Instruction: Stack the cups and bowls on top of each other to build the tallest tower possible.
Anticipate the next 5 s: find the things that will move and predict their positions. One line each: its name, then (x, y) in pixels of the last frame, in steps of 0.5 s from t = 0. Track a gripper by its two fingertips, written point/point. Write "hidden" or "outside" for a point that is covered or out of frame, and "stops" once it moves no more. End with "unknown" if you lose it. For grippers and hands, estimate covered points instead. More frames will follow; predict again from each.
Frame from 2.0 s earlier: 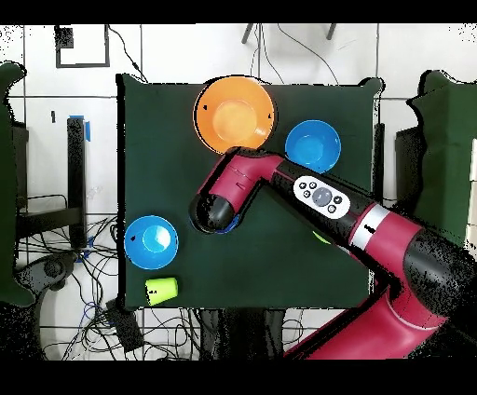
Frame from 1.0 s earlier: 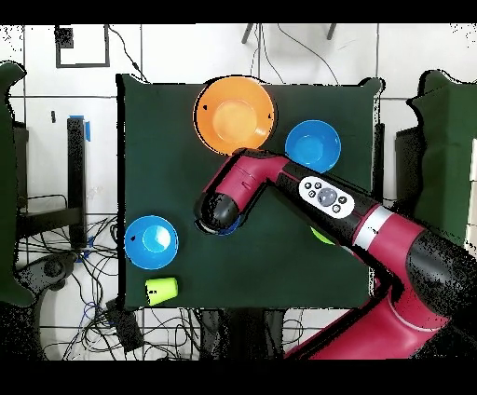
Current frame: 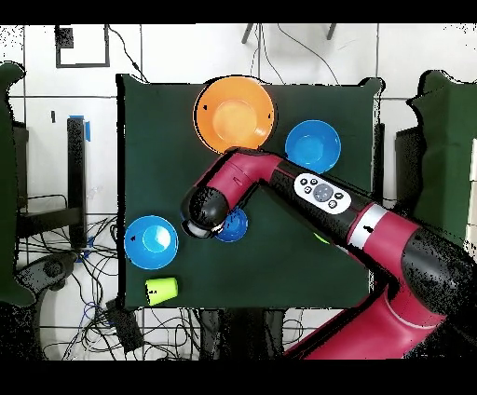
gripper: (205, 216)/(217, 224) (205, 216)/(217, 224) (209, 215)/(220, 222) (210, 215)/(221, 223) (212, 215)/(224, 222) (216, 214)/(227, 221) (217, 212)/(228, 220) (219, 211)/(230, 218) (221, 210)/(231, 217) (229, 212)/(229, 212) (227, 213)/(227, 213)

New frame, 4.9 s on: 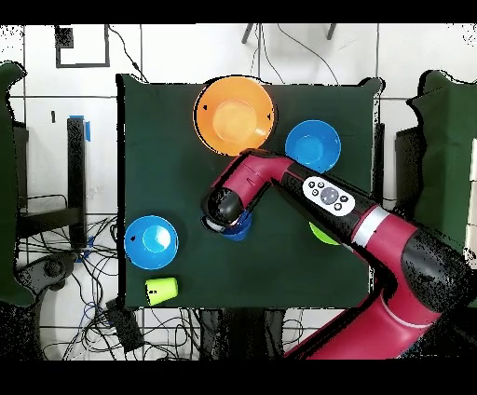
dark blue cup: (236, 224) (234, 224) (233, 224) (236, 223) (242, 221) (248, 220) (253, 219) (254, 219) (254, 219) (256, 219) (264, 218)
gripper: (227, 212)/(227, 212) (224, 214)/(224, 214) (221, 217)/(221, 217) (218, 223)/(218, 223) (217, 226)/(217, 226) (217, 226)/(217, 226) (216, 226)/(220, 229) (214, 223)/(226, 230) (218, 223)/(231, 230) (242, 225)/(253, 233) (265, 231)/(278, 235)

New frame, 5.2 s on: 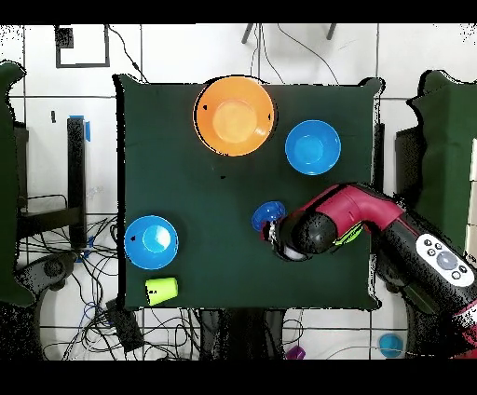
dark blue cup: (268, 218) (269, 221) (270, 222) (269, 222) (269, 221) (270, 218) hidden hidden hidden hidden (279, 209)
gripper: (268, 233)/(282, 235) (277, 233)/(290, 232) (278, 230)/(292, 230) (280, 228)/(293, 228) (280, 225)/(294, 225) (285, 212)/(299, 208) (288, 196)/(302, 193) (300, 196)/(300, 196) (298, 196)/(305, 196) (283, 204)/(298, 203) (272, 210)/(287, 210)

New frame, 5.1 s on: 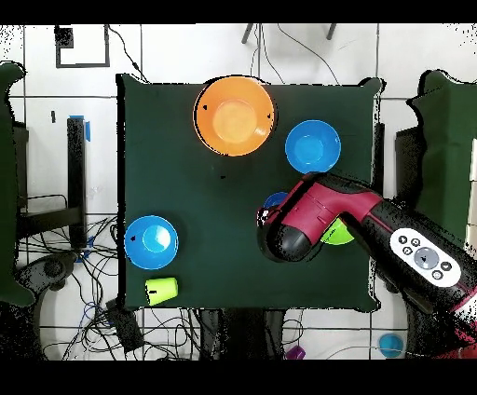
gripper: (271, 210)/(286, 210) (270, 210)/(284, 210) (268, 212)/(282, 212) (264, 214)/(278, 215) (259, 217)/(273, 217) (258, 216)/(272, 217) (262, 208)/(276, 209) (260, 204)/(274, 205) (260, 203)/(273, 205) (259, 203)/(273, 205) (256, 197)/(268, 198)

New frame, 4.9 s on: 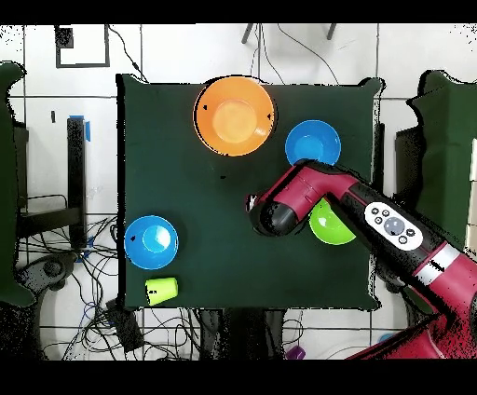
dark blue cup: hidden (276, 199) (276, 199) (277, 201) hidden hidden (251, 232) (237, 224) (218, 205) (220, 181) (230, 160)
gripper: (256, 199)/(269, 201) (260, 196)/(265, 196) (260, 196)/(265, 197) (261, 197)/(265, 198) (261, 209)/(261, 209) (256, 219)/(256, 219) (241, 220)/(241, 220) (210, 219)/(210, 219) (187, 198)/(187, 198) (196, 170)/(196, 170) (208, 149)/(208, 149)

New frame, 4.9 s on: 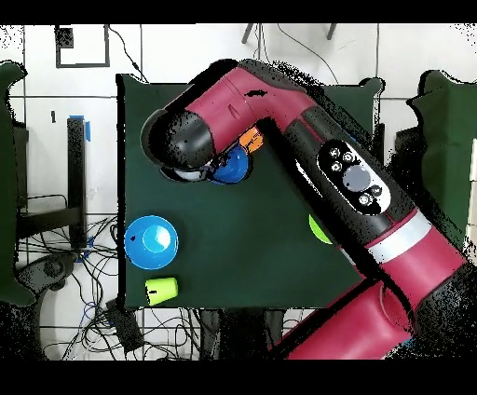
dark blue cup: (230, 162) (233, 149) (225, 137) (226, 128) (233, 125) (240, 121) (244, 118) (246, 115) (237, 114) stops
gripper: (206, 152)/(206, 152) (212, 139)/(212, 139) (203, 125)/(203, 125) (205, 116)/(205, 116) (214, 114)/(214, 114) (221, 110)/(221, 110) (227, 106)/(227, 106) (227, 103)/(227, 103) (220, 103)/(220, 103) (214, 103)/(214, 103) (221, 99)/(221, 99)

